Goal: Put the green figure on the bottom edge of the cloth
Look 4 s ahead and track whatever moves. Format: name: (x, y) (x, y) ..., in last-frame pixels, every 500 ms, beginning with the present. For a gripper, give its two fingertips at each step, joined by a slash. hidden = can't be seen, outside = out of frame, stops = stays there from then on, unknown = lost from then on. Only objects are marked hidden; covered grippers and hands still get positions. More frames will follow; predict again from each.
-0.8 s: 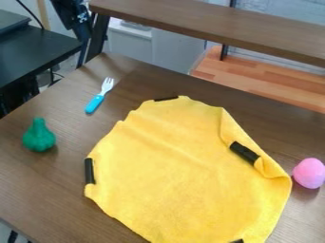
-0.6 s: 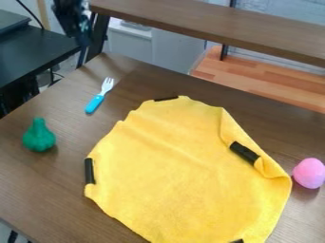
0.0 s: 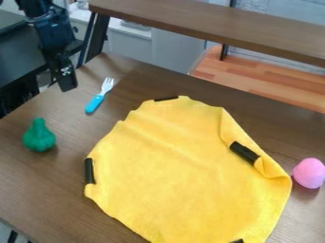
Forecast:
green toy figure: (39, 136) (39, 136) (39, 136) (38, 135) (38, 135) (61, 133) (104, 157) (125, 156) (138, 155)
black robot gripper: (69, 89)/(75, 73) (47, 110)/(54, 92) (38, 123)/(45, 105) (38, 132)/(41, 119) (40, 130)/(41, 123) (62, 126)/(62, 119) (104, 151)/(104, 143) (124, 150)/(123, 142) (136, 149)/(135, 141)

